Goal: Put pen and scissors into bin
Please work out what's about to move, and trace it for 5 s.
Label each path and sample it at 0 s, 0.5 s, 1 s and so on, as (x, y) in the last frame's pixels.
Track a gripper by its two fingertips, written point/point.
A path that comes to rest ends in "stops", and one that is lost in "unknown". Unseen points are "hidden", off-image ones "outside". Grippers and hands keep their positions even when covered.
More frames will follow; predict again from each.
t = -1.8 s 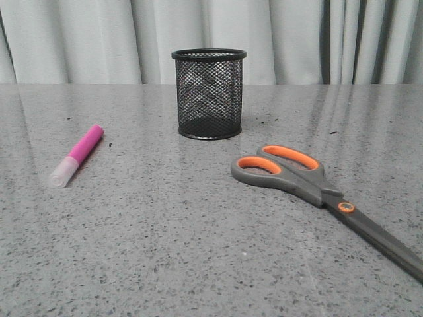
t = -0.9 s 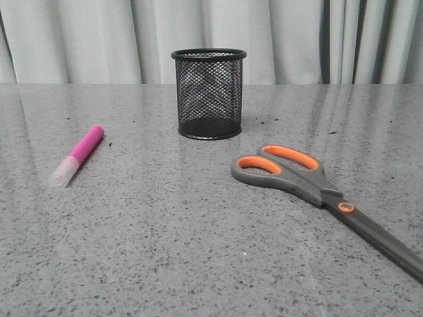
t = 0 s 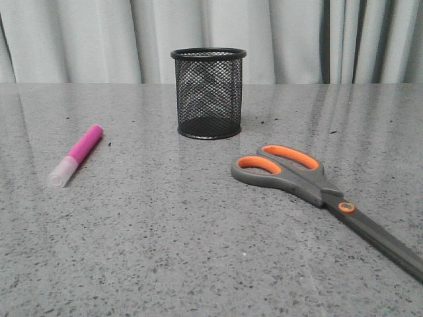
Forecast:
pink pen: (77, 155) (77, 155) (77, 155) (77, 155) (77, 155) (56, 156) (100, 0) hidden hidden (204, 78) (204, 78)
robot's left gripper: outside outside outside/(10, 3) (88, 128)/(118, 128) (87, 138)/(118, 138) (96, 144)/(104, 145) outside outside outside outside outside

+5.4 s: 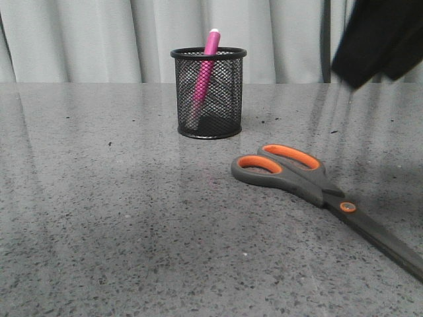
pink pen: (204, 79) (204, 79) (204, 79) (204, 79) (204, 79) (204, 79) (209, 77) (220, 75) (231, 74) (237, 74) (241, 74)
grey and orange scissors: (321, 195) (321, 195) (318, 195) (314, 195) hidden hidden hidden (206, 18) (213, 32) (222, 32) (233, 31)
black mesh bin: (209, 93) (209, 93) (209, 93) (209, 93) (209, 93) (209, 93) (217, 91) (230, 87) (237, 85) (243, 87) (248, 87)
robot's right gripper: (346, 61)/(379, 57) (305, 161)/(342, 152) (302, 196)/(343, 180) (291, 213)/(317, 200) (308, 181)/(328, 170) outside outside (190, 23)/(204, 23) (193, 26)/(208, 26) (212, 19)/(227, 19) (214, 13)/(229, 12)

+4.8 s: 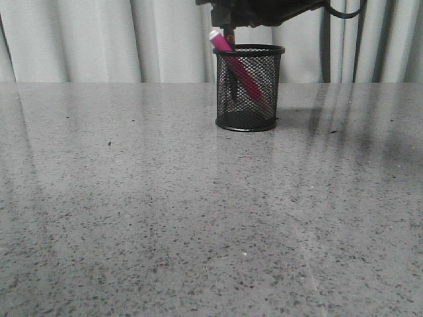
grey and orange scissors: (229, 32) (239, 30) (237, 38) (235, 46) (235, 47) stops
robot's right gripper: (214, 17)/(228, 17) (223, 16)/(238, 14) (230, 42)/(244, 41) (227, 37)/(256, 35) outside outside stops

